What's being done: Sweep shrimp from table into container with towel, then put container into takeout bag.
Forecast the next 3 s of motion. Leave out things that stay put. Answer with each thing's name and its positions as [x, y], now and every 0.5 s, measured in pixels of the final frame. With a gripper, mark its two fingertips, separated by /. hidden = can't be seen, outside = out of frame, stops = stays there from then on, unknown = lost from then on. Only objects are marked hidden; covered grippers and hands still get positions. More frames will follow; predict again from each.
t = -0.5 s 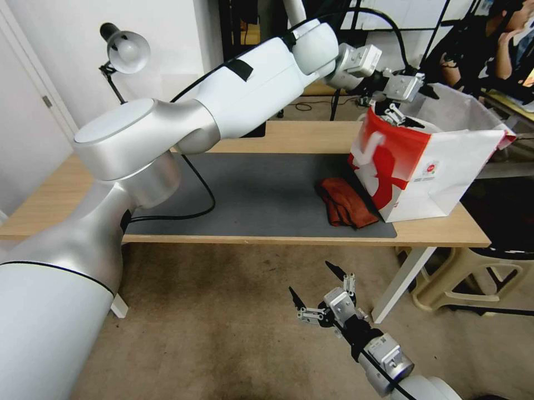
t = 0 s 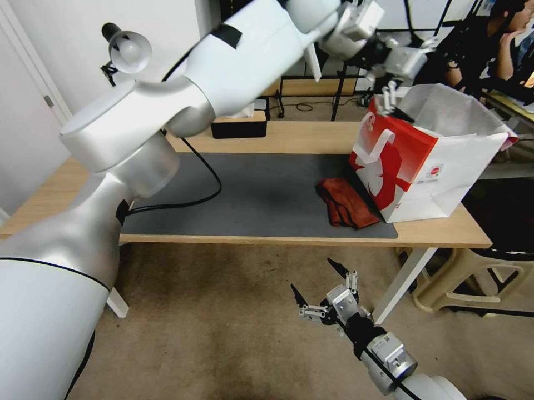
robot's left gripper: [449, 72]/[414, 121] [309, 28]/[326, 69] [189, 74]/[228, 85] [126, 158]/[167, 160] [113, 203]/[157, 205] [118, 237]/[163, 239] [119, 236]/[163, 238]
robot's right gripper: [328, 260]/[293, 285] [327, 256]/[292, 280] [328, 252]/[292, 276] [366, 236]/[321, 249] [417, 257]/[365, 258] [423, 269]/[371, 268] [422, 269]/[370, 268]

